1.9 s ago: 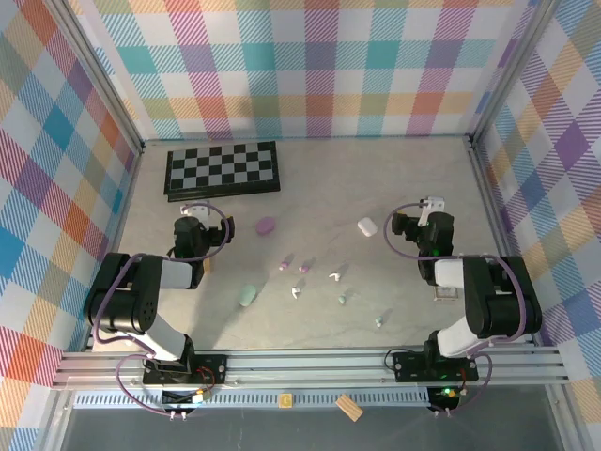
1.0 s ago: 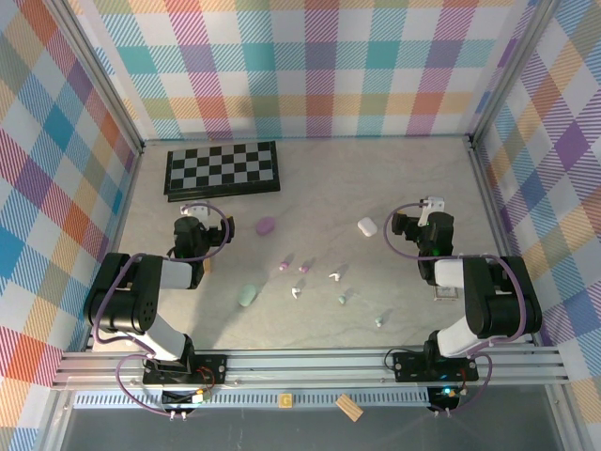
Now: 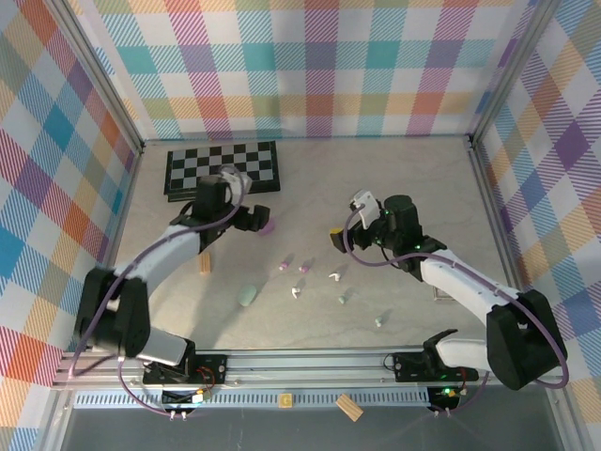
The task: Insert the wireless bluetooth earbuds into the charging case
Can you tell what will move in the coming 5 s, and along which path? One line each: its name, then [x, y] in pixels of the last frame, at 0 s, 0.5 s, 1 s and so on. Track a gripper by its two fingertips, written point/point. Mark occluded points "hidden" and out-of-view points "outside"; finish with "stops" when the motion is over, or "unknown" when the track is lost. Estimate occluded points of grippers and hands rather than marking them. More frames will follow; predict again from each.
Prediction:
purple charging case: [266, 225] hidden hidden hidden [301, 228] [314, 234] [316, 238] [318, 226] [320, 209] [319, 203] [317, 204]
robot's left gripper: [235, 203]/[264, 211] [253, 224]/[274, 235] [260, 229]/[271, 235] [269, 233]/[277, 239] [301, 229]/[307, 238] [314, 234]/[317, 245] [316, 236]/[319, 247] [314, 226]/[323, 250] [301, 197]/[316, 226] [312, 192]/[319, 215] [318, 200]/[322, 217]
robot's right gripper: [333, 230]/[357, 210] [333, 238]/[355, 216] [333, 239]/[355, 217] [334, 230]/[357, 224] [331, 227]/[346, 235] [326, 229]/[333, 236] [319, 236]/[324, 242] [321, 234]/[324, 238] [327, 209]/[327, 213] [326, 203]/[325, 208] [325, 203]/[324, 208]

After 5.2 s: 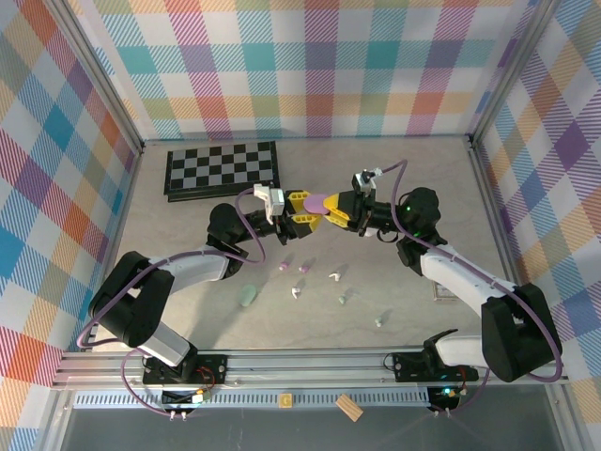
purple charging case: [317, 204] [317, 204] [316, 213] [314, 222] [312, 229] [309, 230] [307, 231] [305, 233] [301, 231] [287, 221] [279, 214]
robot's left gripper: [318, 201]/[321, 216] [319, 203]/[321, 216] [320, 206]/[322, 217] [317, 217]/[319, 227] [310, 228]/[312, 238] [308, 232]/[310, 243] [307, 233]/[308, 244] [306, 237]/[307, 248] [302, 235]/[304, 246] [283, 224]/[286, 233] [277, 219]/[281, 228]
robot's right gripper: [325, 204]/[324, 208] [325, 205]/[323, 209] [325, 203]/[324, 216] [334, 202]/[352, 203] [326, 247]/[342, 213] [316, 242]/[331, 208] [315, 236]/[333, 204] [315, 221]/[338, 191] [316, 222]/[339, 193] [327, 227]/[347, 237] [311, 261]/[321, 271]

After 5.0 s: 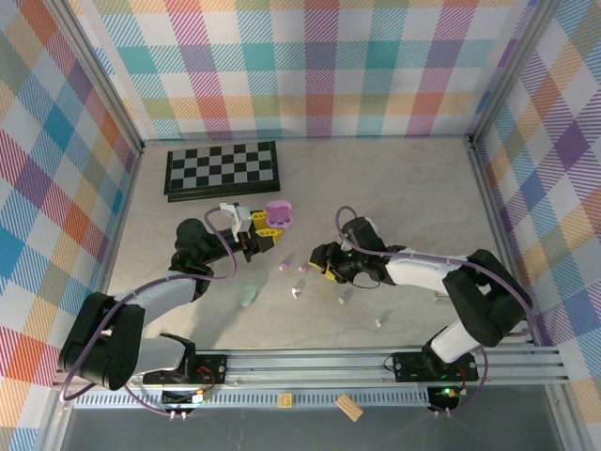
purple charging case: [279, 214] [278, 214] [278, 214] [278, 214] [278, 214] [261, 203] [241, 188] [239, 187] [239, 187] [243, 188] [264, 201]
purple earbud: [304, 269] [304, 269] hidden hidden hidden hidden hidden hidden hidden hidden [293, 220]
robot's left gripper: [277, 219]/[281, 228] [276, 218]/[280, 228] [276, 218]/[280, 228] [276, 219]/[280, 229] [276, 219]/[280, 229] [262, 208]/[267, 216] [240, 194]/[246, 201] [239, 193]/[245, 200] [240, 194]/[246, 200] [239, 193]/[245, 200] [265, 207]/[270, 216]
robot's right gripper: [311, 261]/[322, 270] [302, 267]/[312, 274] [297, 263]/[304, 269] [295, 262]/[300, 266] [292, 262]/[298, 267] [293, 258]/[303, 261] [286, 255]/[298, 254] [288, 260]/[299, 258] [288, 260]/[295, 259] [292, 257]/[298, 256] [301, 223]/[306, 222]

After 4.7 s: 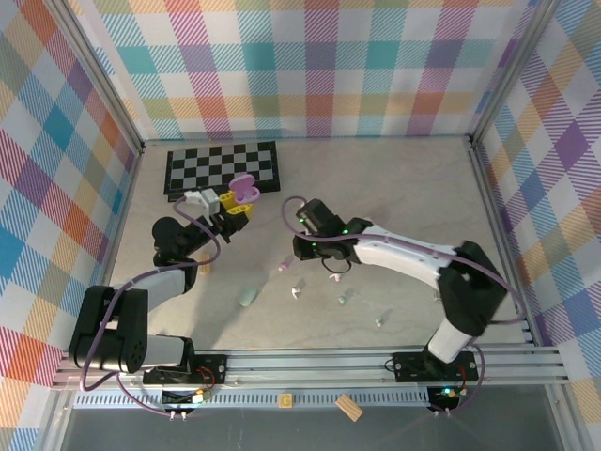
purple charging case: [245, 189] [277, 210] [282, 212] [285, 213] [285, 211] [285, 211] [285, 210] [273, 202] [259, 193] [253, 190] [252, 190]
purple earbud: hidden [293, 220] [287, 219] [282, 218] [281, 217] [280, 217] [281, 217] [268, 208] [255, 200] [249, 196] [249, 196]
robot's left gripper: [245, 196]/[251, 203] [276, 214]/[280, 223] [283, 218]/[287, 228] [284, 218]/[287, 228] [284, 216]/[287, 226] [284, 216]/[288, 225] [284, 215]/[288, 225] [267, 205]/[272, 213] [256, 198]/[261, 206] [251, 195]/[257, 203] [251, 195]/[257, 204]
robot's right gripper: [298, 246]/[305, 245] [294, 217]/[299, 215] [287, 213]/[291, 211] [286, 213]/[291, 211] [286, 213]/[292, 210] [284, 213]/[296, 208] [287, 213]/[300, 207] [318, 226]/[332, 227] [296, 262]/[308, 268] [275, 264]/[287, 270] [273, 255]/[283, 259]

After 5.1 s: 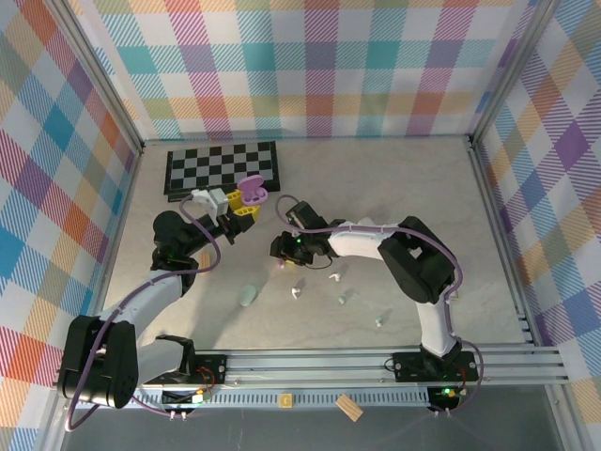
purple charging case: [252, 190] [250, 189] [249, 188] [255, 191] [261, 194] [267, 196] [269, 197] stops
purple earbud: [249, 196] [247, 195] [246, 195] [252, 198] [258, 200] [261, 202] hidden hidden hidden hidden hidden
purple earbud: [281, 264] [281, 264] hidden hidden hidden [274, 201] hidden hidden hidden hidden hidden
robot's left gripper: [251, 196]/[257, 204] [248, 195]/[255, 202] [247, 194]/[254, 202] [248, 195]/[254, 202] [257, 198]/[263, 206] [267, 202]/[273, 211] stops
robot's right gripper: [273, 255]/[283, 258] [273, 257]/[282, 257] [276, 263]/[282, 262] [289, 259]/[293, 258] [290, 218]/[295, 217] [267, 198]/[271, 197] [260, 201]/[265, 199] [259, 203]/[264, 201] [260, 204]/[266, 202] [260, 202]/[270, 199] [270, 195]/[283, 190]

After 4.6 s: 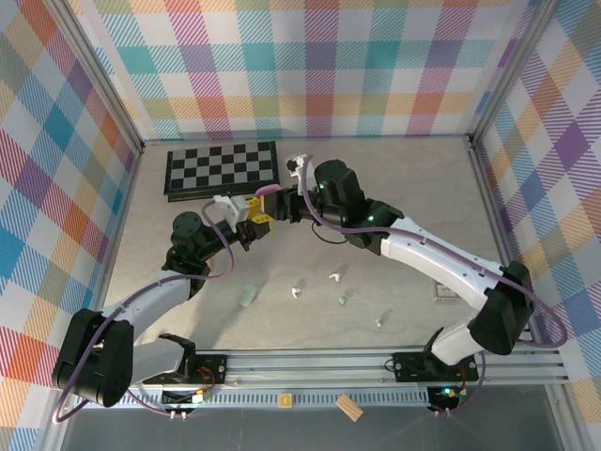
purple charging case: [269, 198] [269, 202] [269, 205] [269, 204] [274, 203] [286, 201] [303, 199] [306, 201] [313, 204] stops
robot's left gripper: [268, 205]/[274, 213] [270, 206]/[276, 215] [271, 211]/[276, 220] [267, 205]/[273, 213] [274, 204]/[280, 213] [273, 198]/[283, 215] [253, 203]/[278, 227] [228, 237]/[260, 246] [220, 270]/[254, 267] [234, 287]/[266, 288] [247, 295]/[269, 297]
robot's right gripper: [262, 200]/[272, 196] [272, 194]/[287, 189] [272, 188]/[288, 185] [281, 198]/[301, 196] [277, 198]/[285, 205] [281, 201]/[284, 205] [306, 199]/[311, 202] [303, 203]/[307, 206] [311, 199]/[324, 207] [322, 201]/[338, 209] [325, 206]/[341, 214]

